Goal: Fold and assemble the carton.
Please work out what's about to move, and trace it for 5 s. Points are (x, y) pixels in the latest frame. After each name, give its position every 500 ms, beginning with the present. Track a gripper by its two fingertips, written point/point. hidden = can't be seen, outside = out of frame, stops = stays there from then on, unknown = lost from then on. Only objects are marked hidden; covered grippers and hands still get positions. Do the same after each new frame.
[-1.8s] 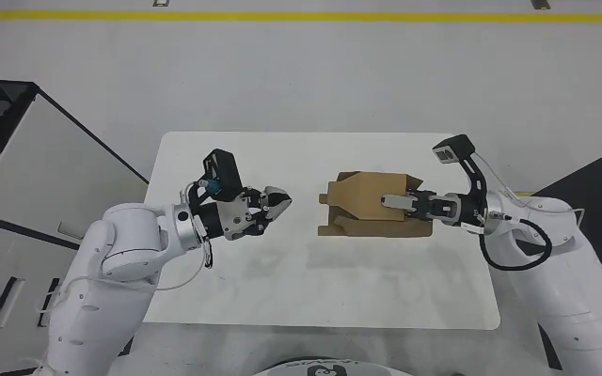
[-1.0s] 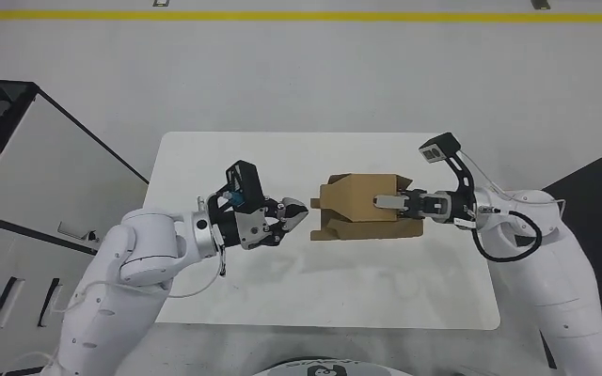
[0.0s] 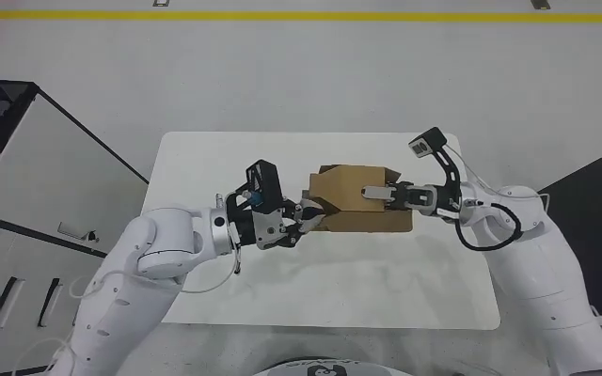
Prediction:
brown cardboard carton: (358, 199) (363, 195) (363, 197) (367, 198) (368, 197) (366, 197) (369, 196) (372, 197) (375, 203) (376, 217) (372, 222)
robot's left gripper: (326, 214)/(327, 215) (339, 220)/(340, 220) (346, 219)/(346, 220) (346, 223)/(347, 224) (353, 232)/(353, 233) (359, 233)/(359, 234) (355, 230)/(355, 230) (352, 227)/(352, 228) (332, 209)/(332, 210) (334, 204)/(334, 205) (341, 208)/(342, 208)
robot's right gripper: (360, 194)/(360, 194) (364, 190)/(364, 190) (364, 191)/(364, 191) (367, 190)/(367, 190) (368, 189)/(367, 189) (366, 191)/(366, 191) (366, 191)/(366, 192) (366, 191)/(366, 191) (378, 196)/(377, 196) (377, 210)/(376, 210) (374, 211)/(373, 211)

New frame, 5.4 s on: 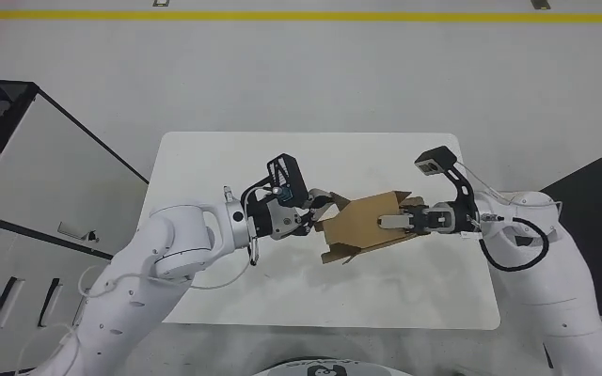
brown cardboard carton: (370, 225) (367, 231) (365, 238) (364, 245) (368, 248) (372, 249) (377, 243) (380, 235) (379, 226) (372, 220) (366, 215)
robot's left gripper: (333, 202)/(334, 202) (332, 204)/(332, 205) (333, 204)/(333, 205) (338, 209)/(338, 210) (340, 211)/(340, 212) (340, 203)/(340, 204) (329, 205)/(330, 206) (321, 205)/(321, 205) (306, 206)/(306, 207) (300, 197)/(300, 198) (284, 193)/(284, 194)
robot's right gripper: (376, 224)/(375, 224) (375, 237)/(375, 237) (373, 243)/(372, 243) (370, 253)/(369, 253) (373, 256)/(373, 256) (383, 253)/(382, 253) (387, 248)/(386, 247) (386, 241)/(385, 241) (391, 229)/(391, 229) (390, 223)/(390, 223) (385, 213)/(384, 213)

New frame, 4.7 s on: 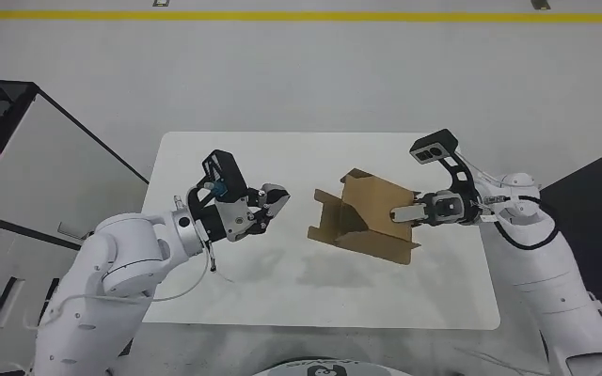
brown cardboard carton: (368, 217) (364, 214) (359, 208) (358, 209) (359, 211) (362, 214) (364, 216) (365, 215) (366, 221) (366, 225) (366, 219)
robot's left gripper: (290, 195)/(290, 195) (284, 193)/(285, 193) (295, 194)/(295, 195) (316, 207)/(316, 208) (329, 211)/(329, 212) (335, 220)/(335, 220) (335, 216)/(335, 217) (322, 209)/(323, 210) (338, 225)/(339, 226) (343, 227)/(343, 228) (338, 221)/(338, 221)
robot's right gripper: (386, 219)/(385, 219) (384, 215)/(383, 215) (380, 208)/(379, 209) (372, 209)/(371, 209) (369, 211)/(368, 211) (367, 214)/(366, 214) (367, 217)/(366, 218) (375, 216)/(374, 216) (369, 221)/(368, 221) (366, 226)/(366, 226) (373, 220)/(373, 221)

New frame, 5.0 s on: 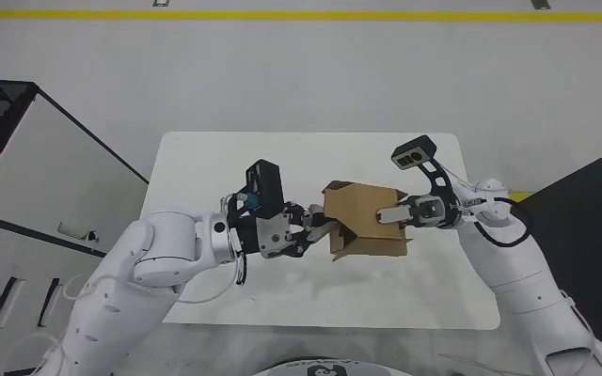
brown cardboard carton: (366, 219) (372, 218) (372, 215) (367, 223) (363, 227) (360, 225) (368, 214) (373, 204) (365, 204) (363, 214) (363, 217)
robot's left gripper: (339, 221)/(339, 222) (329, 215)/(330, 216) (329, 227)/(329, 227) (342, 234)/(343, 234) (345, 236)/(345, 236) (343, 234)/(343, 235) (331, 221)/(331, 222) (324, 218)/(324, 219) (340, 231)/(340, 232) (341, 231)/(342, 232) (344, 234)/(345, 235)
robot's right gripper: (373, 221)/(372, 221) (379, 219)/(379, 219) (381, 216)/(380, 216) (374, 224)/(373, 224) (368, 231)/(367, 231) (369, 230)/(368, 230) (381, 222)/(380, 222) (378, 205)/(378, 205) (370, 209)/(369, 209) (373, 220)/(372, 220) (370, 225)/(369, 225)

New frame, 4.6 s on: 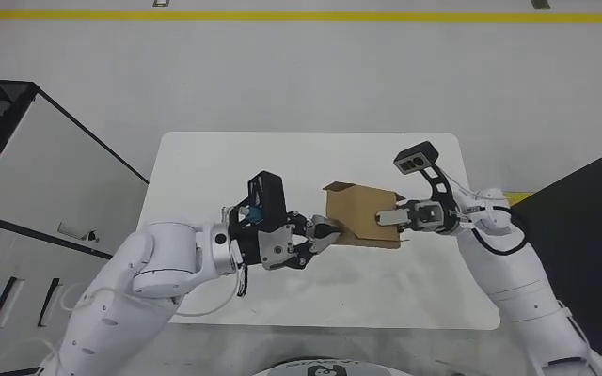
brown cardboard carton: (363, 216) (363, 217) (364, 217) (364, 218) (365, 219) (367, 220) (369, 224) stops
robot's left gripper: (342, 232)/(342, 233) (344, 234)/(344, 234) (347, 234)/(348, 235) (349, 234)/(349, 235) (331, 210)/(332, 211) (323, 198)/(323, 199) (318, 189)/(319, 190) (334, 191)/(334, 192) (348, 205)/(348, 206) (351, 208)/(352, 209) (352, 209)/(352, 210)
robot's right gripper: (371, 222)/(371, 222) (371, 225)/(370, 225) (369, 226)/(368, 226) (368, 227)/(367, 228) (376, 220)/(375, 220) (386, 214)/(385, 215) (381, 216)/(381, 217) (382, 220)/(381, 221) (379, 220)/(378, 221) stops

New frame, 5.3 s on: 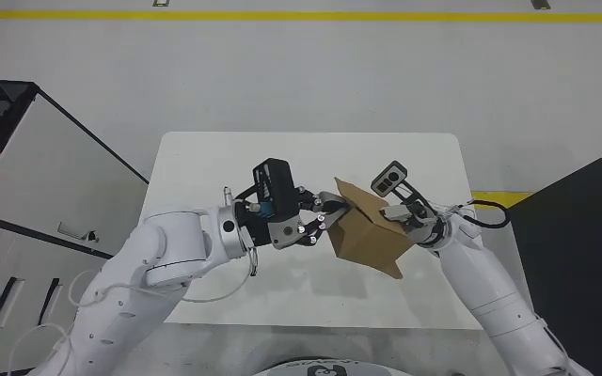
robot's left gripper: (350, 205)/(351, 206) (345, 201)/(346, 202) (341, 197)/(341, 199) (336, 196)/(336, 196) (349, 196)/(349, 197) (356, 197)/(356, 197) (364, 205)/(364, 206) (371, 213)/(371, 214) (371, 214)/(371, 215) (371, 210)/(371, 210) (374, 214)/(373, 215)
robot's right gripper: (377, 220)/(376, 221) (378, 219)/(377, 219) (383, 213)/(382, 214) (383, 207)/(382, 208) stops

